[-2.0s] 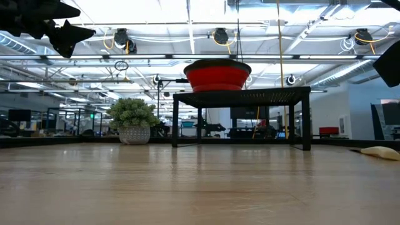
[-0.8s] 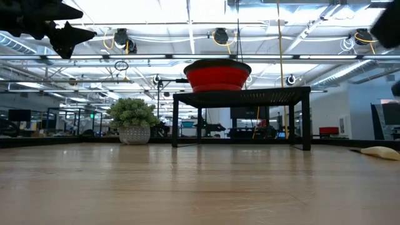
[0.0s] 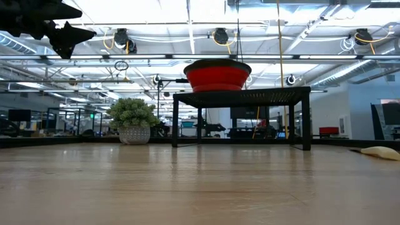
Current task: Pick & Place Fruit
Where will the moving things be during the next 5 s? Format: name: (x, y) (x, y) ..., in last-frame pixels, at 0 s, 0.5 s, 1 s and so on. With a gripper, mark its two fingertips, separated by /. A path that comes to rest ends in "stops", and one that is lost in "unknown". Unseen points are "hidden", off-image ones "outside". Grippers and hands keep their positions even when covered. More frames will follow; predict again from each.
small red fruit: hidden hidden hidden (248, 1) (246, 12) (242, 29) (228, 44) hidden hidden hidden hidden
robot's left gripper: (95, 34)/(81, 14) (95, 34)/(81, 15) (95, 34)/(81, 15) (94, 36)/(81, 17) (93, 41)/(80, 23) (94, 34)/(80, 17) (94, 34)/(80, 16) (94, 34)/(80, 16) (94, 34)/(80, 16) (94, 34)/(80, 16) (91, 32)/(74, 12)
robot's right gripper: outside outside outside outside (238, 16)/(241, 24) (240, 31)/(244, 35) (227, 47)/(230, 49) (224, 62)/(228, 63) (226, 65)/(229, 67) (225, 63)/(230, 65) (241, 36)/(243, 38)

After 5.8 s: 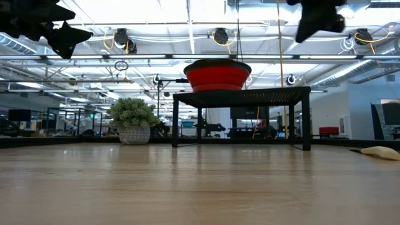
robot's right gripper: (299, 48)/(300, 49) (347, 58)/(347, 58) (389, 95)/(390, 95) outside outside (385, 127)/outside (363, 142)/outside (360, 156)/(395, 165) (374, 166)/(398, 171) (392, 171)/outside (385, 166)/(397, 168)

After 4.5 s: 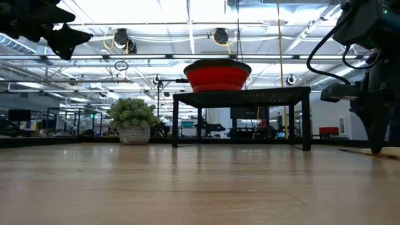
yellow banana: (379, 153) (380, 152) (377, 149) (383, 141) (355, 112) (327, 82) (305, 50) (292, 32) (285, 26) (280, 38) (278, 58)
robot's left gripper: (91, 36)/(74, 18) (91, 36)/(74, 18) (91, 37)/(74, 18) (91, 36)/(74, 18) (92, 32)/(75, 12) stops
robot's right gripper: (392, 171)/outside (385, 166)/(397, 168) (373, 158)/(384, 160) (373, 147)/(384, 150) (342, 117)/(349, 121) (324, 91)/(329, 96) (305, 50)/(307, 56) (295, 30)/(296, 36) (283, 20)/(285, 25) (273, 35)/(277, 39) (278, 63)/(283, 66)

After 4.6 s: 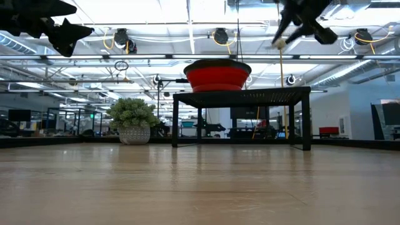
yellow banana: (279, 44) (278, 63) (276, 76) (276, 82) (277, 87) (275, 88) (271, 89) (267, 89) stops
robot's right gripper: (276, 48)/(280, 52) (276, 68)/(281, 71) (275, 82)/(280, 84) (277, 88)/(282, 90) (275, 92)/(281, 94) (274, 97)/(279, 99) (267, 95)/(276, 99) (265, 89)/(275, 95) (265, 86)/(274, 92) (274, 58)/(276, 60) (289, 24)/(289, 24)

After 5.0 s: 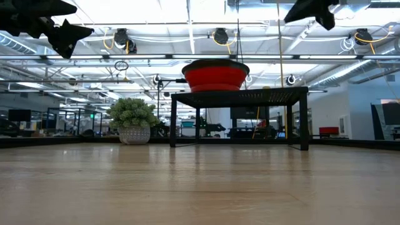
robot's left gripper: (92, 31)/(75, 10) (92, 30)/(75, 10) (92, 30)/(75, 10) (92, 28)/(74, 10) (97, 35)/(79, 19) (100, 48)/(85, 34) (102, 51)/(89, 38) stops
robot's right gripper: (287, 25)/(287, 25) (303, 57)/(303, 57) (319, 59)/(319, 59) (328, 53)/(328, 53) (316, 75)/(316, 75) (317, 85)/(317, 85) stops

